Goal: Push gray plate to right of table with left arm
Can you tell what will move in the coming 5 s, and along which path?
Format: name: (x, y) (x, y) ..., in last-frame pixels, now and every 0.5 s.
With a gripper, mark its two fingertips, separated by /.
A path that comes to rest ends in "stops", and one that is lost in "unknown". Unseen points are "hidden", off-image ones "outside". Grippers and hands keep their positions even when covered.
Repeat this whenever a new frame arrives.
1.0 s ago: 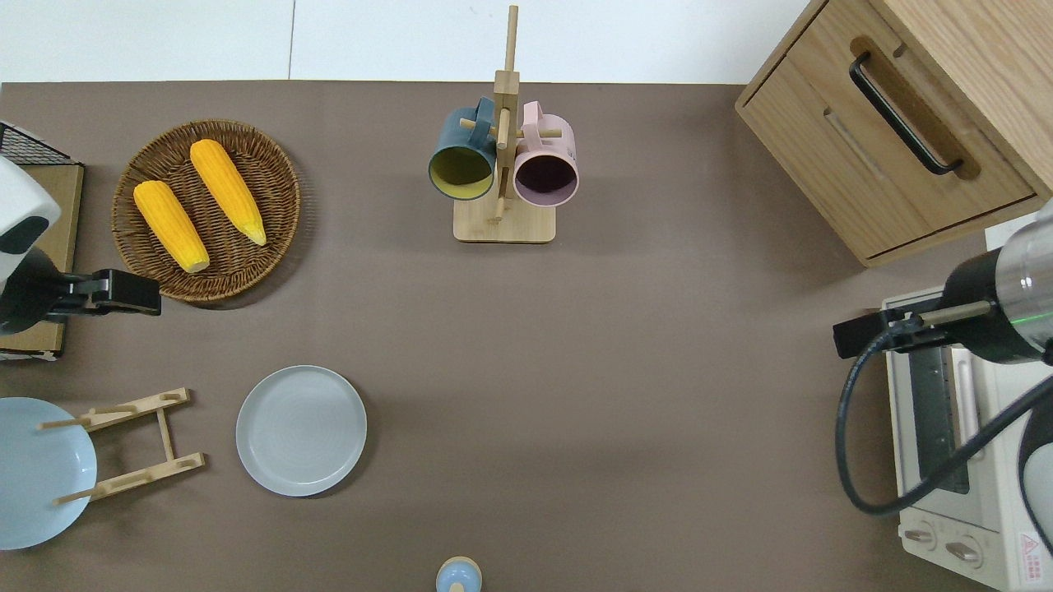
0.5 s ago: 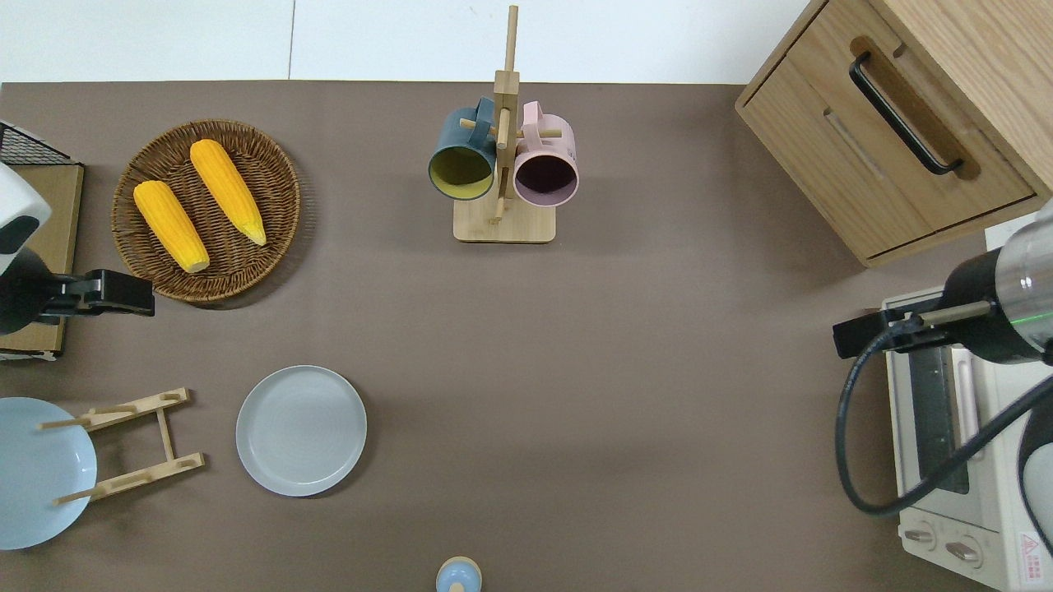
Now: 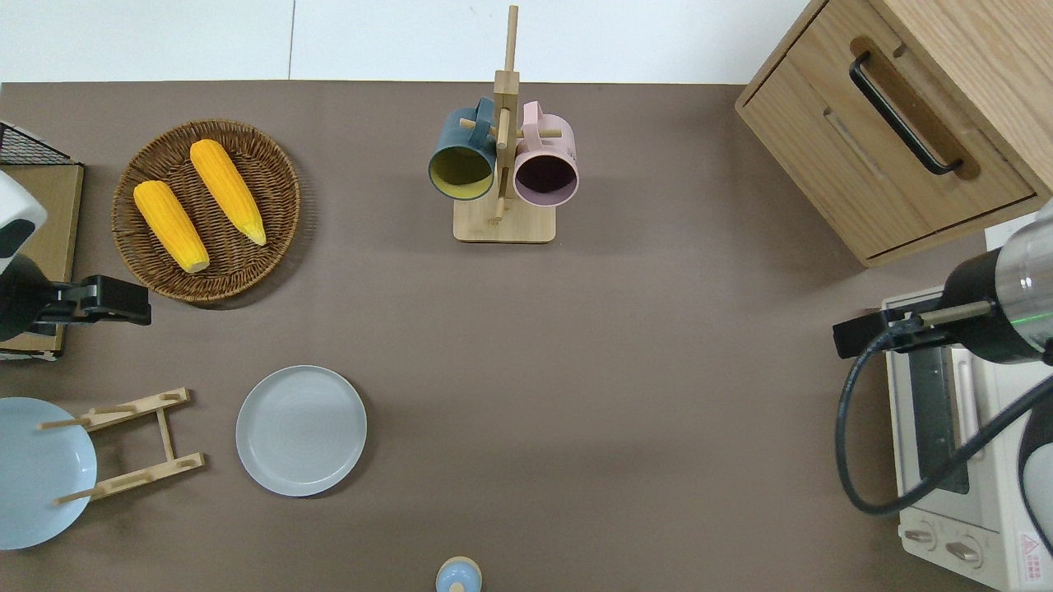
gray plate: (301, 431) (301, 431) (301, 431) (301, 431) (301, 431) (301, 431) (301, 430) (301, 429) (302, 428) (315, 420) (378, 417)
robot's left gripper: (145, 317)/(56, 329) (143, 355)/(56, 368) (201, 411)/(125, 421) (237, 424)/(169, 433) (255, 427)/(191, 436) (268, 429)/(210, 437) (253, 429)/(237, 432) (250, 428)/(244, 429) (249, 428)/(246, 428) (256, 427)/(252, 427) (333, 424)/(330, 425)

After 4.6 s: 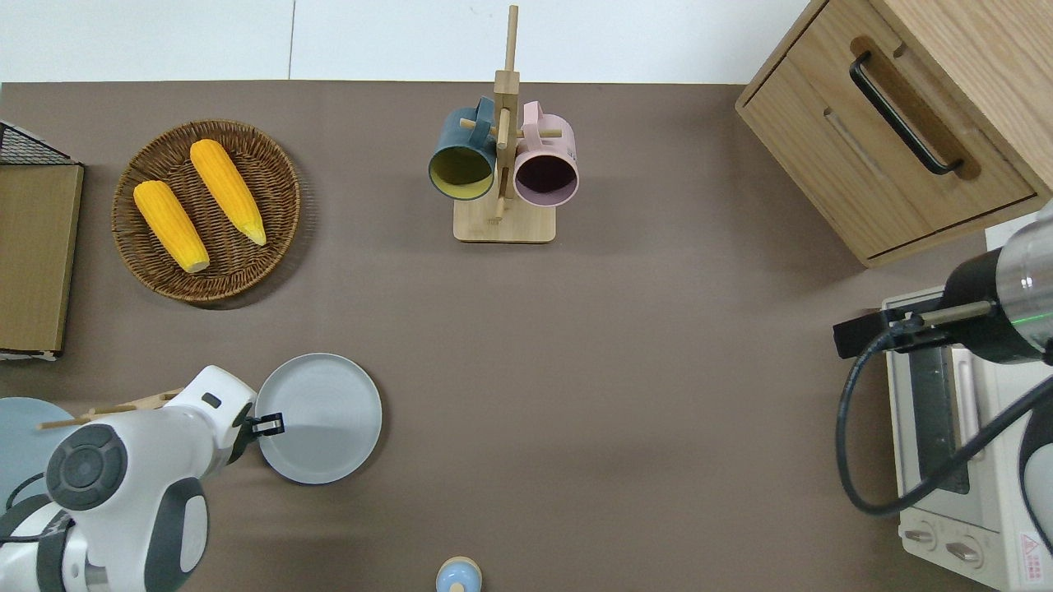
gray plate: (318, 418) (393, 417) (469, 416) (535, 434) (586, 437) (595, 432) (604, 428) stops
robot's left gripper: (268, 426)/(265, 427) (347, 426)/(344, 427) (420, 441)/(417, 443) (485, 463)/(483, 465) (536, 467)/(533, 468) (552, 468)/(545, 472) (569, 460)/(525, 486) (569, 446)/(519, 477) (521, 406)/(465, 439) (421, 346)/(354, 375) (289, 333)/(213, 356)

